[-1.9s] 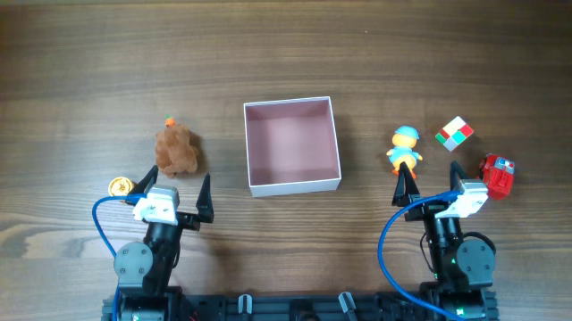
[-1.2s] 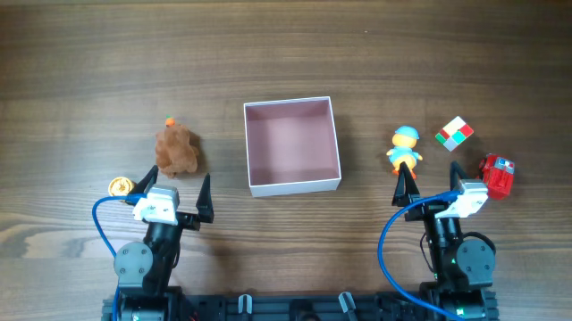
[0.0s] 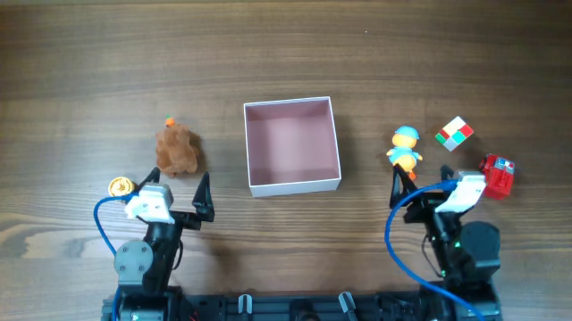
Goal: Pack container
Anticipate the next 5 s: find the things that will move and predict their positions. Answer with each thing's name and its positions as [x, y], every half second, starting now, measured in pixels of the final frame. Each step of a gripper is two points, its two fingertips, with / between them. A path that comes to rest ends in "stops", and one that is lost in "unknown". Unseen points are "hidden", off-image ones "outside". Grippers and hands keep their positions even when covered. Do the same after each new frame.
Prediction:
red toy truck: [497, 176] [494, 177] [494, 177] [493, 177] [479, 173] [414, 156] [348, 138] [307, 130] [303, 137] [302, 140] hidden
robot's right gripper: [398, 165]/[440, 166] [440, 125]/[493, 139] [500, 143]/[537, 176] [482, 155]/[517, 183] [485, 164]/[504, 179] [475, 159]/[490, 172] [299, 124]/[319, 122] [311, 122]/[329, 122] [305, 120]/[329, 120] [273, 137]/[273, 137] [278, 135]/[278, 135]

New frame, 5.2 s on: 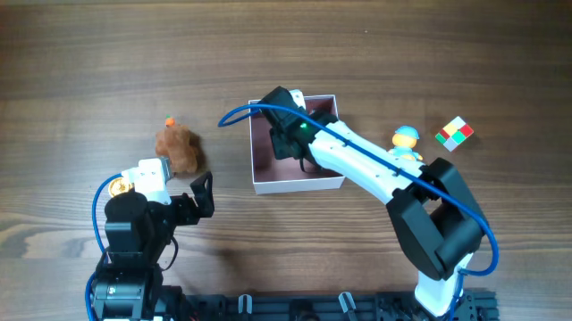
multicolored puzzle cube: [454, 133] [454, 133] hidden [454, 133] [454, 133] [451, 125] [446, 114] hidden [290, 127] stops
robot's right gripper: [293, 139]/[294, 139] [305, 139]/[306, 139] [438, 65]/[487, 93] [447, 118]/[476, 149] [441, 122]/[468, 145] [449, 129]/[460, 138] [356, 63]/[378, 67] [276, 125]/[294, 125] [277, 123]/[305, 123] [262, 118]/[262, 117] [274, 125]/[274, 125]

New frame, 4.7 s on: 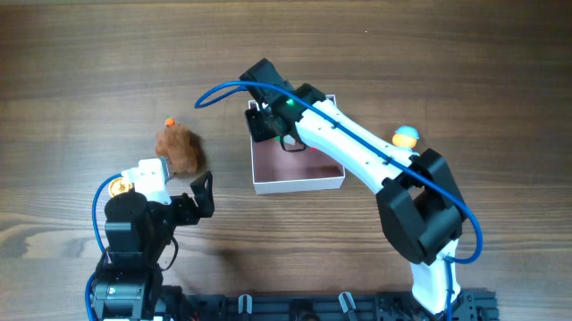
yellow toy duck with blue cap: [405, 152] [405, 152] [405, 152] [405, 152] [403, 148] [396, 135] [274, 105] [273, 126] [274, 128] [274, 134] [274, 140]
robot's right gripper: [262, 123]/[263, 123] [280, 127]/[281, 127] [272, 124]/[291, 119] [398, 132]/[441, 143] [391, 157]/[414, 163] [401, 159]/[402, 160] [275, 112]/[276, 112] [273, 134]/[274, 134] [262, 138]/[280, 141] [263, 146]/[283, 148] [260, 150]/[288, 152]

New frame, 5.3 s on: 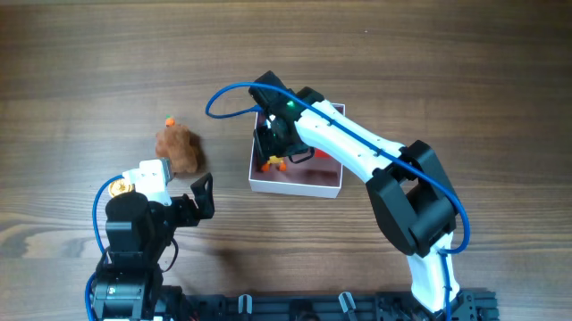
multicolored puzzle cube: hidden hidden [299, 126] [299, 127] [301, 133] [303, 137] [305, 135] [306, 135] [308, 133] stops
robot's right gripper: [263, 153]/[285, 149] [277, 125]/[289, 120] [319, 103]/[319, 103] [316, 118]/[317, 118] [315, 118]/[316, 118] [315, 125]/[315, 125] [316, 109]/[317, 109] [285, 125]/[285, 125] [288, 124]/[288, 124] [295, 121]/[295, 121] [288, 111]/[315, 100]

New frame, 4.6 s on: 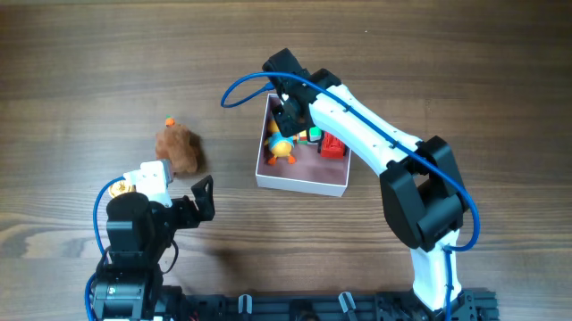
brown plush animal with orange top: [176, 148] [178, 149] [179, 150] [181, 152] [242, 144] [303, 156] [314, 170] [310, 176] stops
robot's left gripper: [168, 182]/[210, 179] [139, 173]/[186, 159] [151, 150]/[193, 136] [174, 158]/[181, 156] [212, 103]/[216, 104] [300, 158]/[301, 161] [294, 146]/[302, 187] [282, 135]/[296, 180] [220, 123]/[253, 132] [300, 177]/[300, 177] [303, 177]/[303, 177]
robot's right gripper: [295, 121]/[296, 121] [340, 73]/[392, 66] [445, 74]/[495, 92] [445, 74]/[494, 92] [443, 73]/[493, 92] stops

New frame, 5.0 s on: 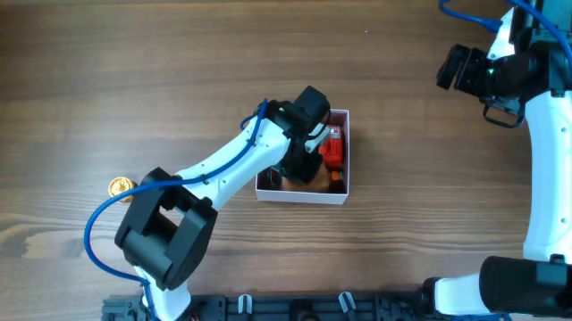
small round orange-slice toy: [122, 188] [122, 188] [122, 188] [122, 188] [122, 188] [122, 188] [123, 188] [131, 184] [139, 180] hidden [270, 182]
robot's left gripper: [303, 177]/[303, 177] [249, 133]/[292, 154] [81, 180]/[119, 144] [111, 200]/[140, 168] [109, 203]/[138, 172] [108, 202]/[138, 171] [115, 196]/[133, 177] [119, 192]/[130, 180] [166, 127]/[182, 121] [274, 161]/[285, 175] [269, 147]/[290, 173]

